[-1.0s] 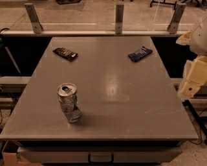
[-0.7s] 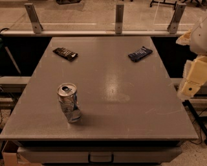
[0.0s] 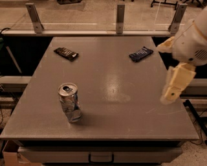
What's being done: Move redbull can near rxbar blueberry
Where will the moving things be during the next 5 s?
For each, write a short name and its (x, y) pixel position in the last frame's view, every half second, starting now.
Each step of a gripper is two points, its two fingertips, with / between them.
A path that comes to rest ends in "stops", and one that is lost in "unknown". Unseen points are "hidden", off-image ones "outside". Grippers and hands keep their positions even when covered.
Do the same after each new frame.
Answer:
silver and blue Red Bull can: (69, 103) (69, 103) (69, 103) (69, 103) (69, 103) (69, 103) (71, 99) (82, 79) (81, 79) (101, 67) (136, 46)
robot gripper: (165, 102)/(157, 48) (134, 114)/(122, 59) (113, 120)/(100, 66) (97, 123)/(84, 71) (84, 129)/(71, 77) (74, 121)/(70, 89) (72, 104)/(71, 89) (83, 84)/(83, 69) (81, 83)/(82, 69) (101, 72)/(103, 57) (136, 52)/(141, 37)

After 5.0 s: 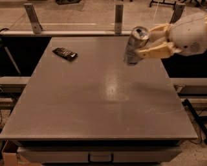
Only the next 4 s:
silver and blue Red Bull can: (136, 46) (153, 38) (159, 40) (157, 45) (156, 48) (153, 50) stops
robot gripper: (136, 52)/(141, 37) (153, 42)/(157, 30) (159, 43)/(162, 32) (156, 48)/(160, 38) (155, 50)/(159, 41) (153, 53)/(157, 42) (152, 60)/(159, 39) (159, 61)/(172, 34) (170, 64)/(191, 20)

